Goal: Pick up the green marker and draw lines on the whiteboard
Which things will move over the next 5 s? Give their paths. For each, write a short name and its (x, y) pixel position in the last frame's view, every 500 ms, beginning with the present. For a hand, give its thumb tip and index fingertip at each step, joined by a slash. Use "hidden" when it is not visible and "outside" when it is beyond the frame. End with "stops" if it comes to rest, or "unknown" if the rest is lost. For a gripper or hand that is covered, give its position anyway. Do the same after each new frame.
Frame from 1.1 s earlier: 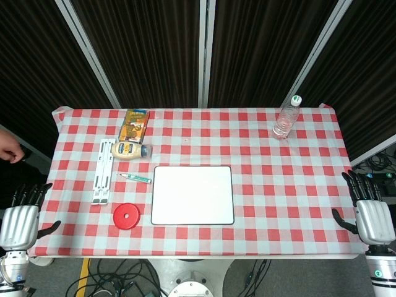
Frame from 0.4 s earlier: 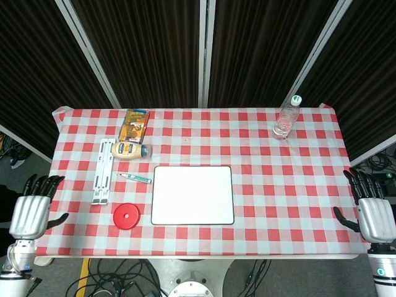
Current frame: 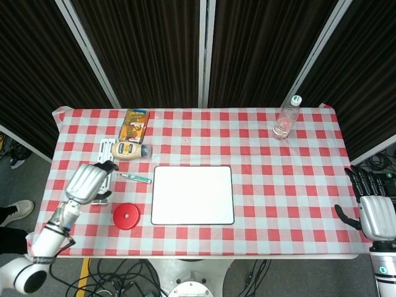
green and white marker: (136, 178) (136, 178) (136, 178) (136, 178) (135, 179) (137, 178) (152, 176) (167, 180) (171, 187) (183, 192) (178, 192)
left robot hand: (111, 192)/(118, 168) (147, 181)/(153, 169) (148, 181)/(153, 171) (148, 182)/(153, 173) (147, 182)/(153, 174) (149, 181)/(155, 172) (163, 180)/(167, 170) (176, 185)/(180, 175) (179, 192)/(183, 183) (191, 197)/(195, 188) (187, 197)/(191, 187)
right robot hand: (336, 205)/(345, 168) (337, 206)/(346, 170) (337, 207)/(346, 170) (337, 208)/(347, 171) (338, 208)/(348, 172) (339, 209)/(349, 173) (340, 209)/(351, 173) (340, 210)/(350, 174) (340, 211)/(350, 175) (344, 213)/(355, 177) (342, 212)/(353, 177)

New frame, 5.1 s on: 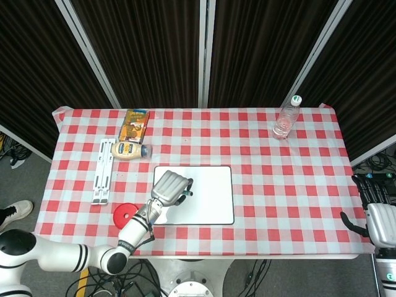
green and white marker: (176, 192) (171, 192) (180, 197) (185, 193) (175, 194) (170, 198) (177, 203) (174, 195) (162, 183) (135, 171) (132, 175)
left robot hand: (185, 197)/(189, 187) (179, 197)/(184, 189) (187, 202)/(192, 194) (192, 198)/(197, 189) (184, 200)/(188, 190) (178, 205)/(183, 196) (185, 209)/(190, 201) (182, 201)/(188, 190) (170, 188)/(177, 176) (144, 176)/(149, 167) (144, 179)/(149, 169)
right robot hand: (342, 212)/(353, 176) (340, 212)/(351, 176) (342, 213)/(353, 177) (347, 214)/(358, 178) (345, 213)/(356, 177) (342, 213)/(353, 176) (344, 214)/(356, 178) (347, 215)/(359, 179) (349, 215)/(360, 179) (345, 215)/(357, 179) (345, 215)/(357, 179)

